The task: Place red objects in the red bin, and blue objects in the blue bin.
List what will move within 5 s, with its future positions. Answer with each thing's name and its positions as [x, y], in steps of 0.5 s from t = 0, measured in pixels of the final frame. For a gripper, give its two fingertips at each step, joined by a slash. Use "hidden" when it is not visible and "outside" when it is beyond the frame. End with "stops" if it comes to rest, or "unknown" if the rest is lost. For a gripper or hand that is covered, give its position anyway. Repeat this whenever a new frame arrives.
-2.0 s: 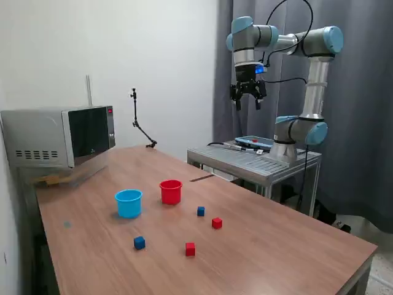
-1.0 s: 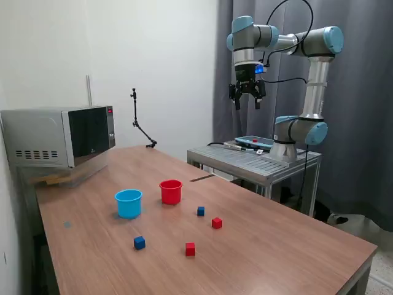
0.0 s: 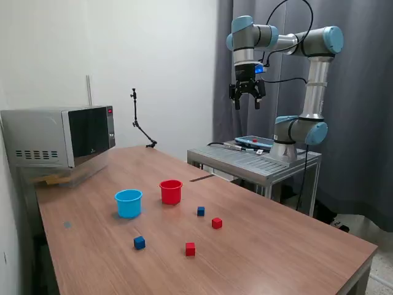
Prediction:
gripper: [239, 109]/[257, 109] [239, 110]/[257, 109] [239, 109]/[257, 109] [239, 109]/[257, 109] [239, 109]/[257, 109] [239, 109]/[257, 109] [228, 115]/[243, 116] [213, 126]/[221, 130] [220, 153]/[223, 162] [215, 162]/[216, 172] [217, 181]/[220, 193]

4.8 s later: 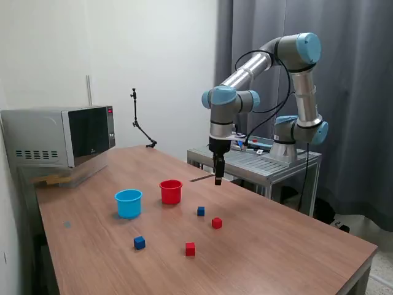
gripper: [217, 174]/[218, 185] [214, 187]/[219, 200] [206, 191]/[209, 203] [203, 199]/[203, 212] [203, 200]/[200, 213] [200, 200]/[197, 212] [203, 205]/[202, 217] [206, 206]/[205, 218] [202, 204]/[201, 216] stops

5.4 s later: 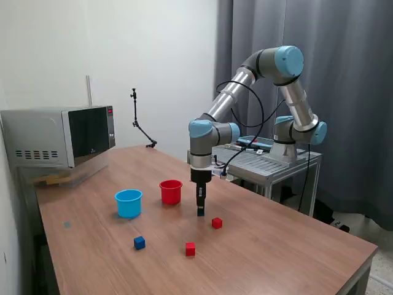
blue cube: [201, 211] [198, 206] [165, 170] [147, 169] [139, 175] [132, 180] hidden hidden hidden hidden hidden
gripper: [201, 211]/[201, 211] [199, 206]/[199, 206] [166, 170]/[166, 170] [147, 169]/[147, 169] [139, 175]/[139, 175] [132, 180]/[132, 180] [130, 184]/[130, 184] [131, 189]/[131, 189] [129, 183]/[135, 191] [135, 184]/[144, 193] [154, 185]/[169, 193]

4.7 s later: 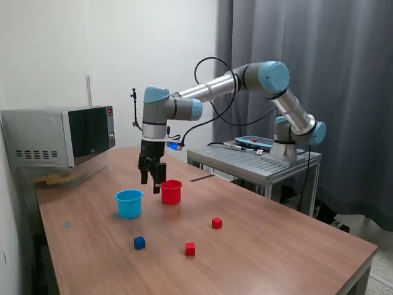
gripper: [145, 184]/[157, 193] [152, 187]/[167, 197] [144, 202]/[160, 212] [146, 216]/[163, 226] [148, 227]/[165, 237] [141, 227]/[157, 239] [138, 233]/[153, 245] [133, 230]/[147, 243] [131, 229]/[144, 242] [132, 231]/[146, 244] [136, 235]/[151, 248]

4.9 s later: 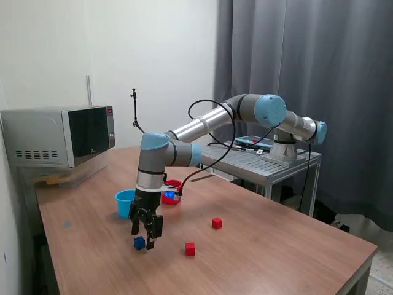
blue cube: [139, 243] [139, 243] [139, 243] [141, 244] [139, 214] [143, 187] [134, 176] [134, 180] [135, 184] hidden hidden
gripper: [136, 235]/[150, 247] [137, 235]/[151, 248] [142, 244]/[142, 244] [141, 244]/[141, 244] [140, 214]/[140, 214] [143, 188]/[143, 188] [134, 177]/[134, 177] [135, 183]/[135, 183] [135, 184]/[135, 184] [134, 178]/[139, 188] [141, 182]/[148, 193]

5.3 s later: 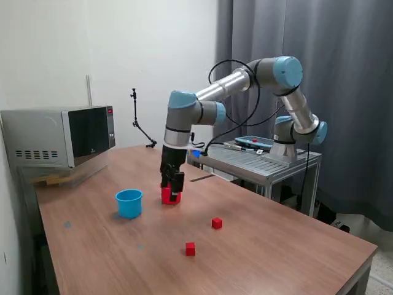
gripper: [164, 188]/[172, 200] [201, 200]/[205, 215] [212, 223]/[218, 241] [210, 233]/[223, 250] [202, 231]/[214, 248] [194, 236]/[202, 253] [190, 237]/[197, 255] [187, 236]/[193, 254] [187, 237]/[193, 255] [190, 238]/[195, 256] [191, 238]/[196, 257]

